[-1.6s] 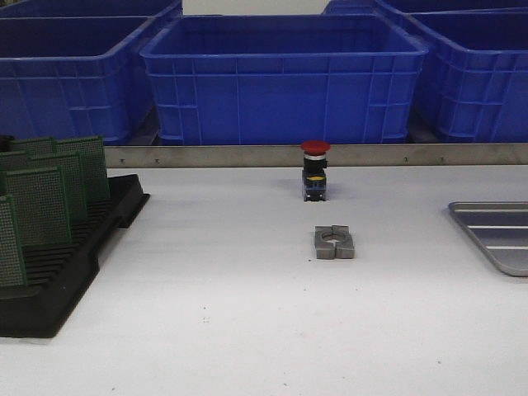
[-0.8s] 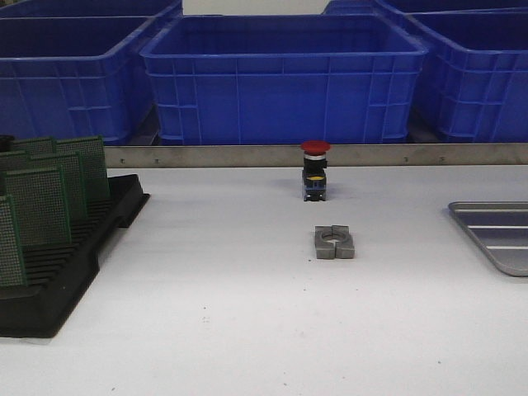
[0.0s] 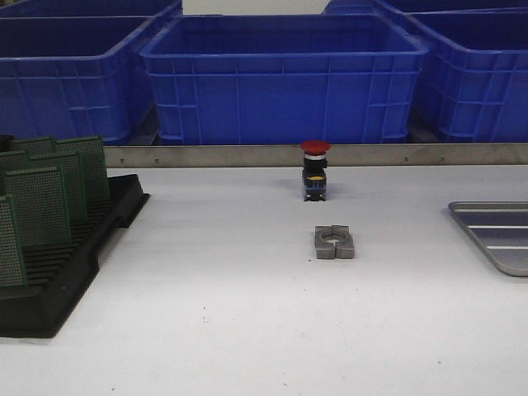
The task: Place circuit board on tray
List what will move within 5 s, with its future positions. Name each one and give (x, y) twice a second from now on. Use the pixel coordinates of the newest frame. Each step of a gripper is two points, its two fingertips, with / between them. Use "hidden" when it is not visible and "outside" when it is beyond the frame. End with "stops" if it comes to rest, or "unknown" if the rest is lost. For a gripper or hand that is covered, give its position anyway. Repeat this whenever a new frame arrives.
green perforated circuit board: (2, 242) (2, 242) (2, 242) (1, 242) (0, 242) (92, 193) (246, 126) (293, 117) (297, 118) stops
left gripper: outside outside outside outside (2, 243)/(4, 233) (101, 178)/(104, 169) (260, 100)/(263, 91) (312, 89)/(314, 80) (317, 91)/(319, 81) stops
right gripper: outside outside outside outside outside outside outside outside outside (520, 89)/(524, 70) (387, 139)/(395, 116)

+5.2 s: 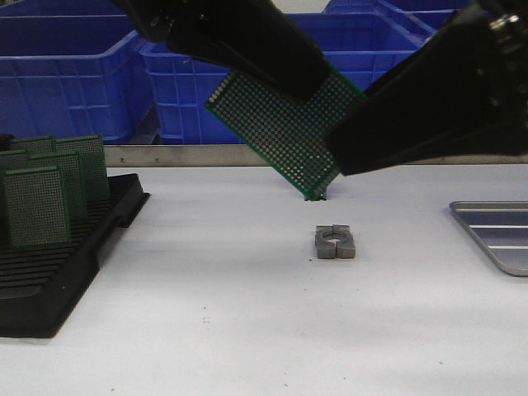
green perforated circuit board: (297, 118) (374, 125) (450, 132) (526, 139) (526, 164) (513, 217) (510, 229) stops
green perforated circuit board: (38, 208) (38, 208) (38, 208) (38, 208) (38, 208) (38, 208) (38, 208) (38, 208) (34, 209) (68, 196) (162, 163)
left gripper: (317, 91)/(319, 81) (319, 90)/(322, 80) (322, 89)/(324, 79) (324, 88)/(327, 78) (326, 88)/(328, 77) (326, 88)/(328, 77) (165, 132)/(178, 107) (30, 165)/(49, 128) (33, 188)/(43, 165) (78, 189)/(82, 179) (170, 151)/(174, 141)
right gripper: (334, 158)/(343, 134) outside outside outside (526, 169)/(526, 159) (496, 190)/(503, 183) (488, 197)/(497, 191) (488, 199)/(497, 192) (488, 199)/(497, 192) (461, 198)/(468, 186) (392, 197)/(398, 170)

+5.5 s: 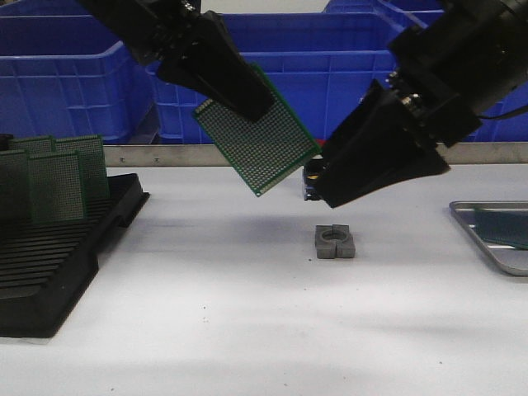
green perforated circuit board: (257, 130) (298, 144) (340, 159) (392, 176) (483, 201) (516, 219) (512, 229) stops
left gripper: (262, 113)/(266, 103) (268, 112)/(273, 101) (274, 111)/(279, 98) (278, 111)/(284, 97) (278, 111)/(284, 97) (248, 103)/(254, 89) (187, 85)/(193, 73) (124, 61)/(130, 50) outside outside outside
right gripper: (323, 196)/(327, 153) (348, 194)/(351, 163) (373, 192)/(375, 172) (410, 193)/(411, 182) (494, 207)/(495, 199) outside outside (501, 75)/(499, 63) outside outside outside

